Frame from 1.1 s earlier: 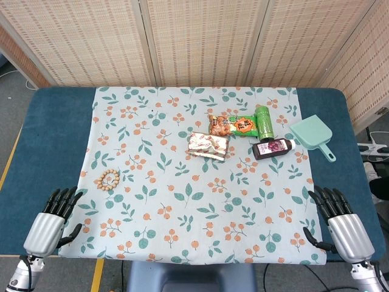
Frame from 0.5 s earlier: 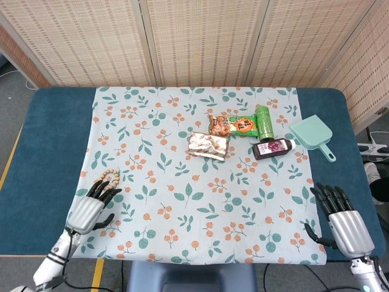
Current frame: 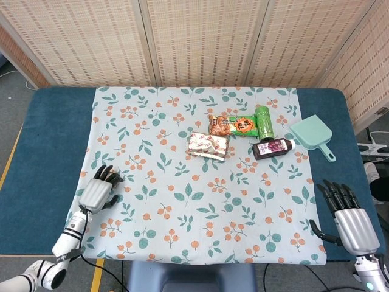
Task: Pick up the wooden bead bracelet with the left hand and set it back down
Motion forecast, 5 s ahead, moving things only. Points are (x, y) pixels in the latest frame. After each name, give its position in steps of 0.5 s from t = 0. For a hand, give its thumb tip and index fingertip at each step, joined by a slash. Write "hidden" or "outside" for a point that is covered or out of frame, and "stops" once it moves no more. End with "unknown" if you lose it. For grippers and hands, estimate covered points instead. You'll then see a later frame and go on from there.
wooden bead bracelet: (108, 180) (108, 180) (108, 180) (106, 181) (95, 162) (94, 143) (109, 141) (99, 134) (104, 144) (112, 152) (118, 155)
left robot hand: (117, 196)/(121, 179) (106, 193)/(109, 179) (106, 190)/(109, 179) (109, 187)/(108, 178) (98, 163)/(99, 153) (92, 146)/(91, 134) (104, 148)/(105, 137) (101, 138)/(100, 128) (105, 145)/(109, 141) (112, 151)/(117, 152) (117, 154)/(124, 158)

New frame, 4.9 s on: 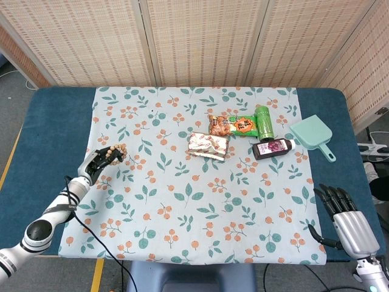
wooden bead bracelet: (117, 155) (125, 155) (124, 160) (127, 161) (132, 166) (132, 166) (132, 168) (134, 169) (131, 171) (131, 178) (140, 187)
left robot hand: (116, 154)/(122, 158) (121, 156)/(133, 160) (119, 157)/(130, 164) (121, 160)/(131, 167) (124, 165)/(135, 172) (125, 163)/(135, 172) (126, 165)/(135, 174) (126, 169)/(137, 177) (124, 176)/(135, 179) (124, 187)/(132, 180) (125, 197)/(129, 176)

